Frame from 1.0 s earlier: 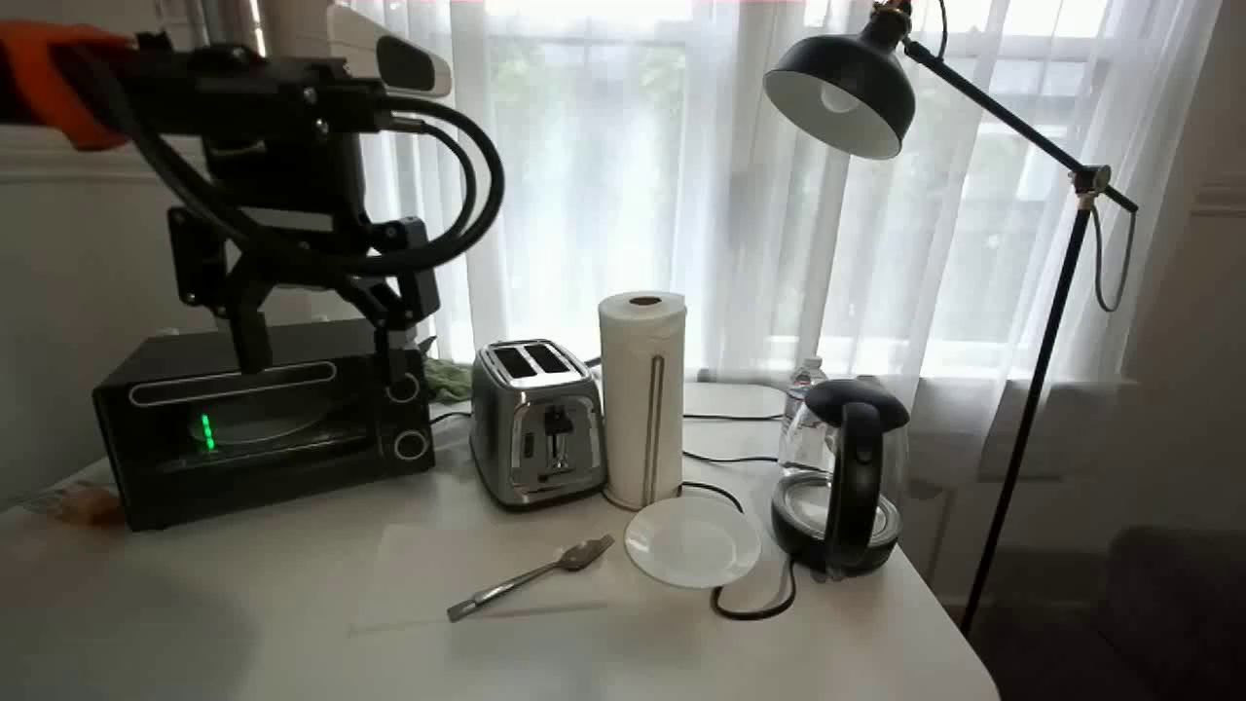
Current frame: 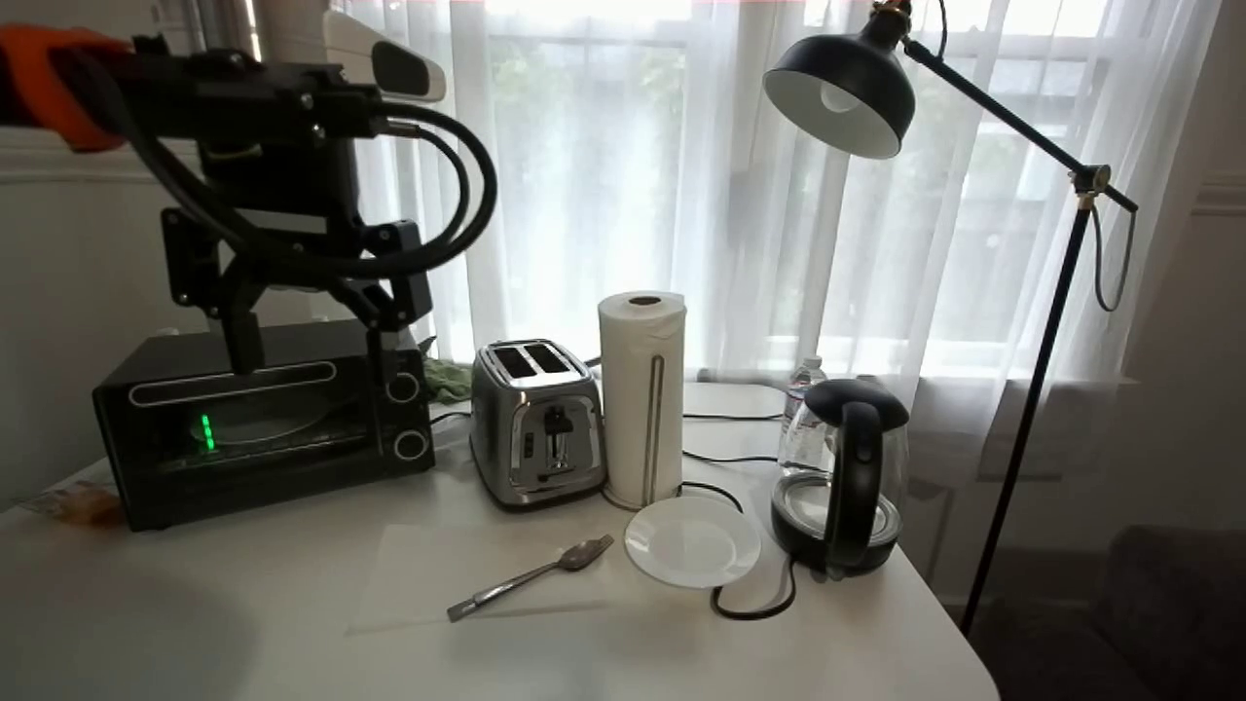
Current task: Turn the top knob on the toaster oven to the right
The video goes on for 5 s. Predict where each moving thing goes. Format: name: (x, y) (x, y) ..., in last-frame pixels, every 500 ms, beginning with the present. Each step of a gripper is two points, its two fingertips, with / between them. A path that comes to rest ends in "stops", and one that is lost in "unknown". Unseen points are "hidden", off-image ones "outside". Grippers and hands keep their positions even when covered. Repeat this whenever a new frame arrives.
gripper: (380, 385)/(255, 374) (303, 348)/(188, 344) (356, 332)/(263, 330) (376, 333)/(288, 329) (383, 337)/(298, 334) (408, 358)/(357, 356) (400, 364)/(390, 364) (411, 375)/(410, 375) (413, 383)/(412, 383) stops

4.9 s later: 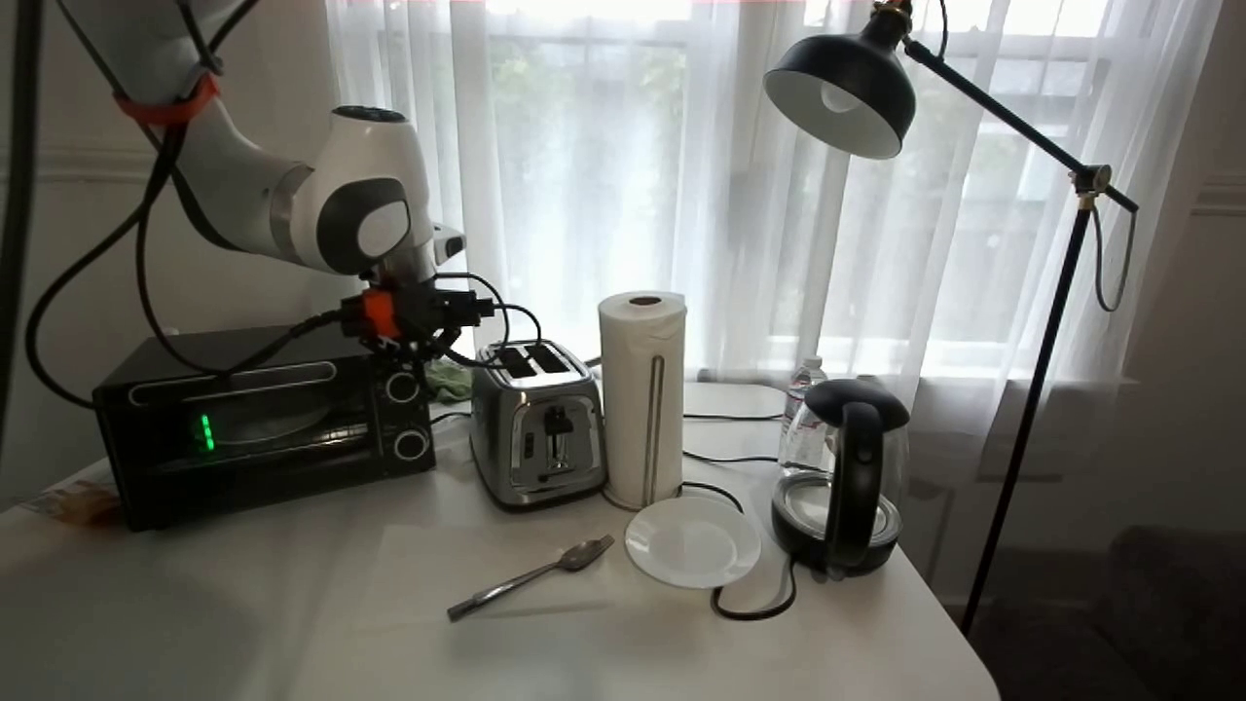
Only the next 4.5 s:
gripper: (420, 380)/(420, 380) (422, 387)/(421, 387) (419, 382)/(419, 382) (409, 376)/(408, 376) (394, 376)/(393, 376) (378, 356)/(377, 357) (379, 355)/(356, 353) (356, 321)/(282, 314) (326, 316)/(230, 307) unknown

